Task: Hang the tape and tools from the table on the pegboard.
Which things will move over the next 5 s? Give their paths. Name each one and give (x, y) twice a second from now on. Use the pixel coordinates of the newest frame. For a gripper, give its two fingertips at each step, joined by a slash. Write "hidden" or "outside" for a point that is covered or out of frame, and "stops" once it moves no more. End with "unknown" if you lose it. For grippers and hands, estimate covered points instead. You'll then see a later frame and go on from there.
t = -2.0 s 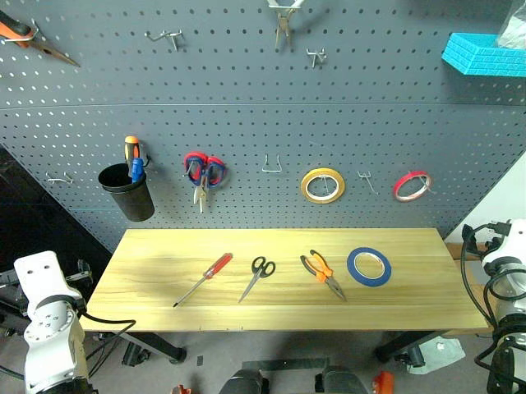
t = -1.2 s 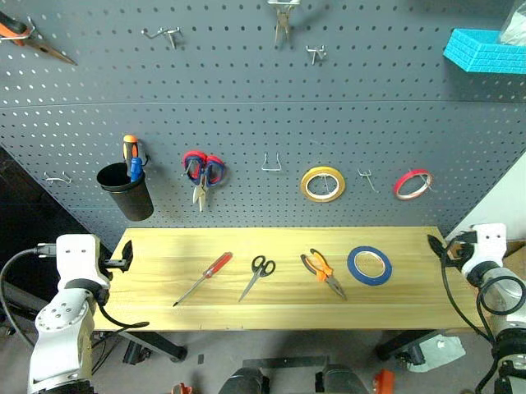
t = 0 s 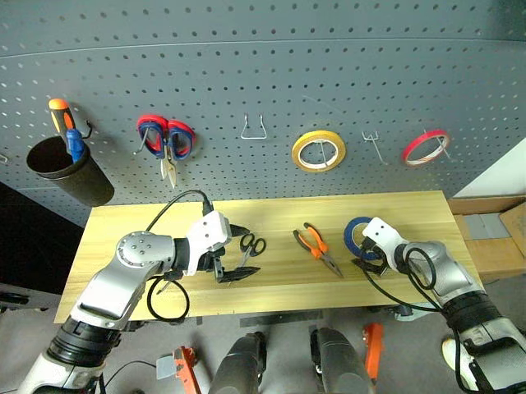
blue tape roll: (365, 239) (362, 233) (366, 210) (369, 182) (373, 154) (352, 154) (346, 153) stops
orange and black pliers: (318, 249) (316, 248) (314, 247) (312, 246) (311, 245) (311, 245) (306, 244) (305, 244) (301, 234) (296, 222) (273, 174)
black-handled scissors: (248, 255) (246, 255) (245, 256) (243, 256) (241, 256) (241, 257) (237, 256) stops
red-handled screwdriver: (187, 263) (184, 263) (184, 263) (183, 263) (182, 263) (182, 263) (178, 264) stops
left gripper: (251, 231)/(261, 268) (256, 230)/(265, 267) (260, 215)/(272, 252) (264, 196)/(280, 232) (269, 176)/(288, 213) (255, 185)/(273, 221) (227, 213)/(238, 249) (224, 227)/(233, 263) (214, 224)/(226, 258) (201, 222)/(217, 253) (182, 216)/(210, 238)
right gripper: (351, 261)/(372, 241) (352, 249)/(370, 236) (354, 227)/(366, 218) (354, 201)/(365, 194) (355, 176)/(364, 171) (337, 210)/(361, 188) (285, 238)/(311, 225) (284, 250)/(309, 236) (287, 239)/(304, 230) (289, 227)/(299, 222) (265, 189)/(277, 182)

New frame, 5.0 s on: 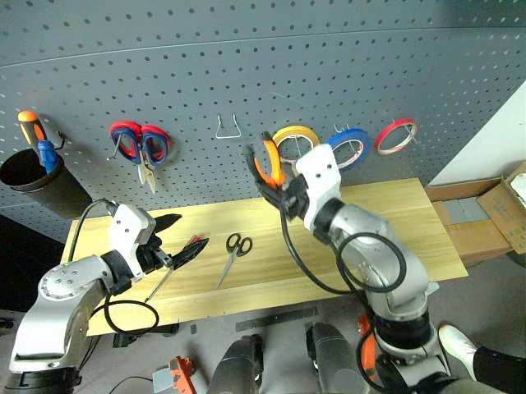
blue tape roll: (345, 150) (346, 150) (348, 150) (349, 150) (350, 150) (352, 150) (355, 150) (358, 151) stops
orange and black pliers: (273, 174) (229, 74) (201, 66) (210, 84) (219, 102) (228, 113) (235, 113) (238, 112) stops
black-handled scissors: (234, 257) (234, 257) (234, 257) (235, 257) (235, 257) (238, 256) (241, 255) (242, 254) (240, 254) (237, 254) (218, 240)
left gripper: (182, 216)/(210, 238) (178, 193)/(212, 215) (175, 180)/(212, 199) (180, 181)/(216, 200) (185, 182)/(220, 202) (192, 204)/(224, 223) (203, 245)/(231, 261) (213, 256)/(239, 267) (223, 259)/(244, 265) (228, 257)/(239, 262) (215, 244)/(219, 247)
right gripper: (265, 189)/(277, 182) (214, 92)/(236, 83) (186, 84)/(210, 76) (203, 105)/(229, 86) (221, 125)/(248, 96) (256, 160)/(278, 124) (289, 235)/(300, 192) (281, 267)/(289, 223) (279, 266)/(287, 222) (277, 260)/(286, 216) (277, 249)/(288, 205)

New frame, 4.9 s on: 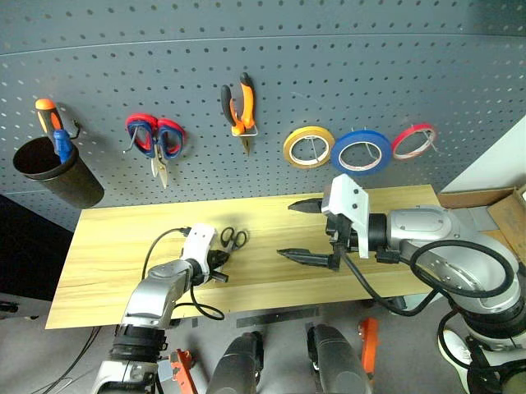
blue tape roll: (361, 153) (364, 153) (367, 153) (374, 157) (374, 161) (373, 163) (371, 163) (369, 164) (365, 163) (359, 162) (356, 162)
orange and black pliers: (241, 112) (244, 112) (247, 112) (257, 114) (261, 119) (261, 122) (259, 123) (257, 124) (252, 124) (247, 124) (245, 124)
black-handled scissors: (227, 250) (181, 202) (166, 178) (155, 158) (156, 155) (166, 162) (167, 163) (168, 163) (164, 164) (158, 161) (155, 159)
red-handled screwdriver: (183, 260) (185, 259) (187, 257) (192, 256) (194, 257) (194, 259) (193, 260) (192, 261) (189, 263) (186, 264) (181, 268)
left gripper: (224, 252)/(228, 255) (177, 210)/(183, 212) (162, 188)/(170, 190) (153, 170)/(161, 171) (155, 166)/(162, 167) (162, 177)/(173, 178) (155, 190)/(177, 190) (148, 203)/(181, 203) (175, 228)/(203, 236) (184, 241)/(206, 249) (187, 251)/(196, 255)
right gripper: (276, 250)/(288, 208) (281, 241)/(290, 195) (284, 232)/(292, 184) (284, 224)/(290, 176) (283, 222)/(288, 175) (282, 221)/(288, 173) (279, 217)/(287, 170) (276, 213)/(287, 166) (273, 226)/(288, 188) (270, 234)/(287, 201) (268, 236)/(285, 202)

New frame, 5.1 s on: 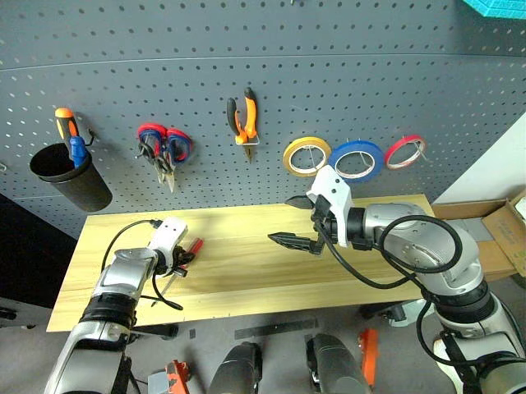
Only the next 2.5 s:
blue tape roll: (356, 162) (359, 162) (376, 166) stops
orange and black pliers: (244, 124) (247, 125) (268, 124) (262, 124) (260, 124) (265, 124)
black-handled scissors: (155, 159) (159, 159) (179, 154) (175, 157) (173, 158) (178, 156)
red-handled screwdriver: (180, 268) (134, 227) (60, 107) (69, 107) (79, 133) hidden
left gripper: (188, 253)/(194, 256) (133, 213)/(144, 213) (38, 80)/(66, 82) (47, 81)/(74, 83) (47, 74)/(93, 77) (71, 24)/(142, 41)
right gripper: (267, 236)/(284, 202) (264, 245)/(272, 200) (263, 237)/(266, 190) (262, 236)/(266, 190) (263, 235)/(268, 189) (265, 232)/(270, 186)

